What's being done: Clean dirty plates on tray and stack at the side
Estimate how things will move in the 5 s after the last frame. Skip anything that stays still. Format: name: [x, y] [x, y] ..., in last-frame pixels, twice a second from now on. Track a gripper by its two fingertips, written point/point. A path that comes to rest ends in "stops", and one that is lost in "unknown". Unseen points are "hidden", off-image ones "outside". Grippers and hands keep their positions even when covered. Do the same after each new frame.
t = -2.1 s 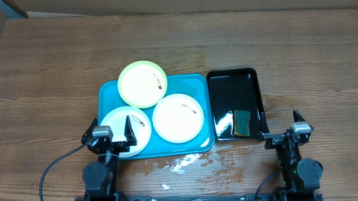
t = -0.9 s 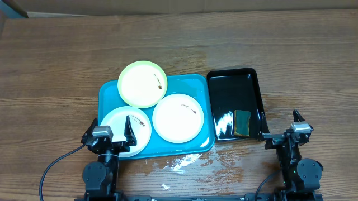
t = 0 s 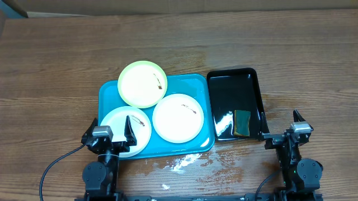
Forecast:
robot's right gripper: [262, 114]/[293, 112] [262, 114]/[293, 112] [262, 114]/[293, 112] [261, 114]/[292, 110] [267, 104]/[300, 100] [243, 88]/[268, 93] [234, 104]/[260, 110] [238, 109]/[253, 112] [238, 112]/[251, 114] [237, 117]/[251, 119] [227, 107]/[251, 110]

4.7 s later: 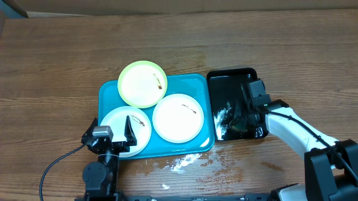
green and yellow sponge: [239, 121] [236, 118] [235, 115] stops
robot's left gripper: [98, 119]/[127, 117] [98, 119]/[127, 117] [98, 119]/[127, 117] [98, 119]/[127, 117] [109, 106]/[140, 112] [150, 120]/[165, 117] [155, 125]/[169, 123] [155, 130]/[165, 127] [155, 133]/[165, 129] [157, 134]/[165, 131] [158, 130]/[161, 129]
robot's right gripper: [241, 112]/[242, 112] [226, 121]/[247, 123] [227, 115]/[249, 116] [223, 108]/[247, 110] [223, 108]/[247, 111] [223, 108]/[247, 112] [223, 108]/[247, 113] [223, 108]/[245, 114] [224, 106]/[247, 112] [226, 110]/[248, 116] [226, 108]/[248, 115]

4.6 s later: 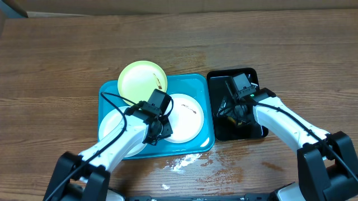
white plate: [178, 118] [179, 117] [180, 117] [182, 116] [184, 116] [186, 121] [186, 121] [186, 121] [185, 121] [182, 117] [182, 115]
green and yellow sponge: [235, 115] [235, 115] [235, 115] [234, 114] [235, 113] [238, 111] [244, 109] [233, 106] [204, 113] [198, 104] [187, 100]
robot's left gripper: [157, 135]/[165, 132] [158, 129]/[161, 128] [157, 129]/[162, 128] [158, 128]/[163, 127] [161, 126]/[161, 126] [160, 125]/[163, 124] [160, 119]/[161, 119] [158, 119]/[160, 119] [161, 120]/[161, 120] [158, 119]/[158, 119] [157, 118]/[157, 118]
robot's right gripper: [226, 110]/[248, 117] [226, 108]/[248, 115] [229, 106]/[251, 114] [242, 112]/[242, 113] [238, 111]/[238, 111] [237, 108]/[238, 108] [243, 108]/[243, 108] [229, 105]/[230, 105] [205, 112]/[205, 112] [200, 96]/[200, 96] [188, 95]/[188, 95]

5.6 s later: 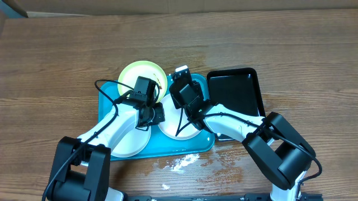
yellow-green plate: [142, 84] [142, 84] [142, 84] [142, 84] [132, 80] [128, 83] stops
green and yellow sponge: [179, 95] [182, 96] [184, 97] [187, 98] [182, 101] [185, 93] [185, 93] [188, 95] [192, 97] [195, 98] [196, 102]
robot's right gripper: [183, 85]/[183, 85] [187, 89]/[187, 88] [191, 93]/[191, 93] [192, 94]/[192, 94] [185, 104]/[186, 104] [188, 86]/[188, 86] [186, 89]/[186, 88] [190, 94]/[191, 94] [195, 96]/[195, 96] [196, 99]/[196, 99] [196, 104]/[196, 104]

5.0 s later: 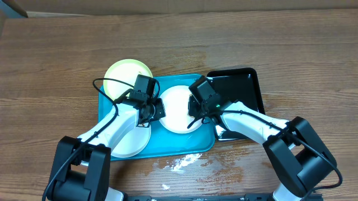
white plate: [182, 109] [183, 109] [182, 108] [182, 108] [182, 109] [182, 109] [182, 109] [182, 104] [186, 88] [198, 72] [220, 62]
green and yellow sponge: [196, 102] [199, 100] [197, 95] [195, 88] [195, 90] [197, 82] [208, 80] [247, 105] [247, 123] [243, 123] [241, 121]
robot's left gripper: [158, 113]/[158, 113] [158, 113]/[158, 113] [158, 113]/[158, 113] [157, 113]/[157, 113] [157, 113]/[157, 113] [158, 113]/[158, 113] [157, 115]/[157, 115] [157, 105]/[157, 105] [158, 89]/[158, 89] [171, 71]/[171, 71] [193, 57]/[193, 57]
robot's right gripper: [196, 104]/[196, 104] [199, 102]/[199, 102] [196, 96]/[197, 96] [194, 85]/[194, 85] [194, 88]/[195, 88] [198, 78]/[198, 78] [206, 71]/[206, 71] [251, 105]/[252, 105] [247, 123]/[247, 123] [243, 121]/[244, 121] [240, 118]/[242, 118]

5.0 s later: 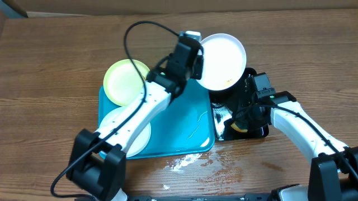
white plate: [220, 62] [242, 54] [237, 52] [218, 54] [142, 47] [76, 56] [66, 93] stops
yellow-green plate: [128, 83] [128, 83] [128, 83] [128, 83] [128, 83] [128, 83] [128, 83] [128, 83] [128, 83] [136, 83] [144, 84]
green and yellow sponge: [241, 121] [241, 121] [241, 121] [239, 119] [235, 110] [233, 104] [234, 103] [232, 104] stops
robot's left gripper: [193, 57]/[193, 57] [215, 45]/[215, 45] [217, 47]/[217, 47] [197, 49]/[198, 49] [144, 41]/[144, 41] [42, 77]/[42, 77] [50, 110]/[50, 110] [56, 112]/[63, 97] [82, 78]/[94, 70] [100, 85]/[112, 82] [119, 94]/[126, 91]
robot's right gripper: [240, 118]/[242, 118] [239, 119]/[243, 120] [239, 119]/[243, 120] [238, 116]/[241, 117] [232, 105]/[236, 105] [231, 102]/[235, 102] [232, 101]/[236, 102] [229, 101]/[239, 102] stops

